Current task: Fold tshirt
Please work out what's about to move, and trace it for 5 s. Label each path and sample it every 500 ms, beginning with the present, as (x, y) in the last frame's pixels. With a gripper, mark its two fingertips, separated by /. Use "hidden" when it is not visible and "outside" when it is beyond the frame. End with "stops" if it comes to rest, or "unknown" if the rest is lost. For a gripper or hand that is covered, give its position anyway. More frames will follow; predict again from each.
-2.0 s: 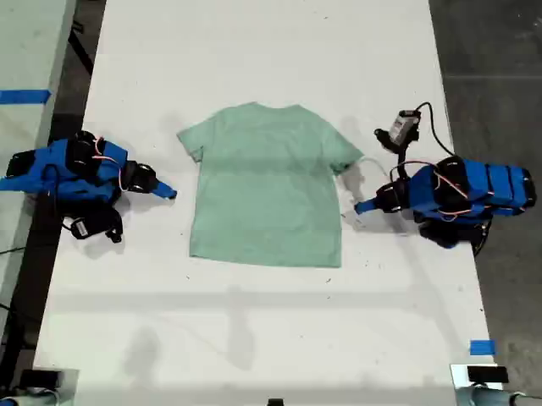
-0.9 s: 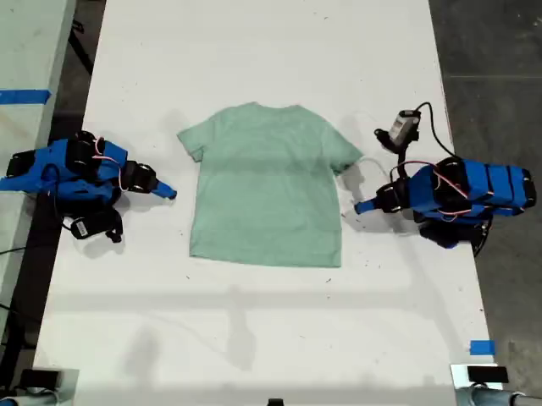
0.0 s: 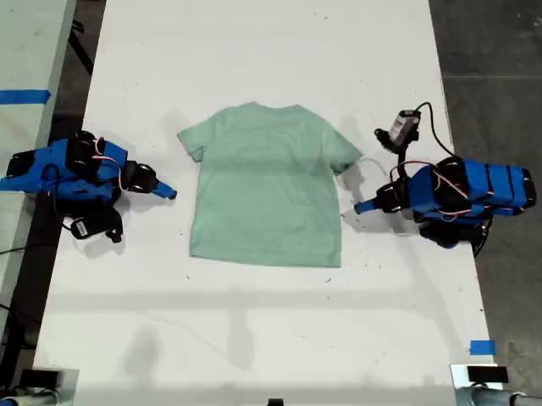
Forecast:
left gripper: (174, 197)/(176, 195) (171, 196)/(174, 193) (168, 192)/(172, 188) (162, 174)/(166, 171) (162, 138)/(165, 134) (162, 130)/(165, 126) (162, 131)/(166, 126) (162, 131)/(166, 126) (163, 132)/(167, 127) (163, 133)/(168, 128) (162, 134)/(174, 132)
right gripper: (357, 212)/(355, 208) (359, 204)/(356, 200) (361, 194)/(358, 191) (365, 181)/(362, 178) (372, 141)/(369, 138) (368, 140)/(366, 136) (362, 149)/(359, 146) (356, 159)/(352, 156) (326, 149)/(323, 145) (296, 139)/(293, 135) (304, 139)/(292, 137)

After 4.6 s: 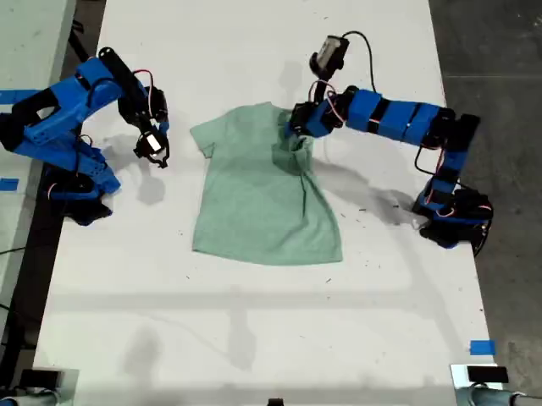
mint green t-shirt: (262, 187) (262, 187) (262, 187) (262, 187) (257, 184) (250, 180) (253, 178) (257, 178) stops
left gripper: (163, 134)/(168, 129) (162, 134)/(175, 133) (164, 133)/(190, 134) (182, 131)/(223, 127) (196, 138)/(213, 135) (199, 126)/(203, 123) (231, 128)/(235, 125) (236, 137)/(257, 140) (194, 158)/(227, 164) (165, 181)/(200, 186) (169, 186)/(204, 191)
right gripper: (290, 137)/(287, 133) (307, 140)/(294, 138) (323, 144)/(302, 143) (338, 152)/(318, 149) (347, 157)/(328, 154) (354, 160)/(338, 156) (358, 161)/(343, 156) (360, 163)/(344, 158) (362, 176)/(343, 172) (356, 194)/(331, 193) (336, 213)/(307, 216)

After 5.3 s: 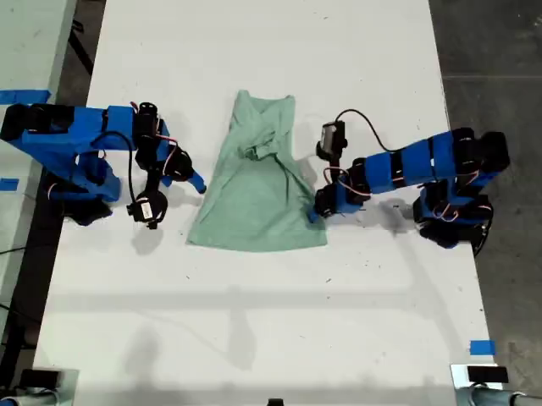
mint green t-shirt: (257, 178) (268, 184) (263, 181) (261, 181) (260, 181) (258, 182) (257, 181) (260, 179) stops
left gripper: (169, 186)/(204, 191) (168, 186)/(203, 192) (168, 187)/(202, 193) (172, 186)/(205, 192) (180, 194)/(206, 197) (189, 208)/(204, 208) (200, 219)/(207, 217) (215, 218)/(232, 219) (229, 218)/(257, 220) (202, 211)/(235, 215) (178, 206)/(212, 211)
right gripper: (326, 217)/(309, 218) (324, 222)/(320, 219) (284, 229)/(279, 226) (296, 218)/(270, 220) (308, 214)/(273, 217) (319, 214)/(284, 217) (328, 214)/(293, 217) (329, 214)/(295, 217) (330, 215)/(297, 217) (340, 215)/(308, 215) (345, 218)/(315, 216)

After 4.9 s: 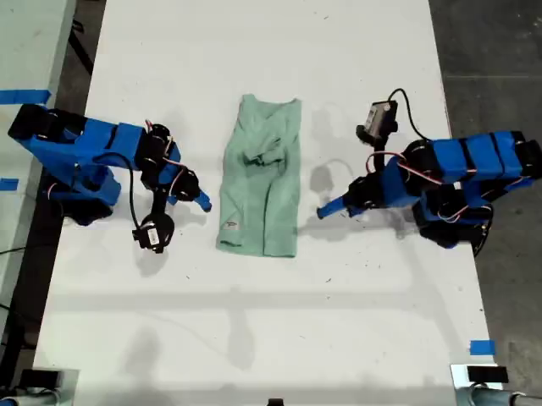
mint green t-shirt: (263, 177) (263, 176) (263, 176) (264, 179) (268, 195) (272, 212) (276, 173) (277, 155) stops
left gripper: (173, 204)/(209, 210) (200, 216)/(223, 218) (227, 228)/(237, 227) (234, 236)/(239, 234) (229, 252)/(234, 250) (230, 254)/(234, 251) (242, 170)/(246, 166) (250, 132)/(255, 129) (243, 142)/(247, 138) (207, 166)/(212, 163) (172, 190)/(176, 187)
right gripper: (351, 216)/(318, 214) (321, 227)/(300, 225) (291, 239)/(282, 236) (285, 247)/(281, 243) (294, 263)/(290, 260) (300, 271)/(295, 268) (306, 188)/(301, 185) (309, 155)/(305, 152) (314, 166)/(310, 163) (336, 189)/(332, 185) (357, 211)/(354, 208)

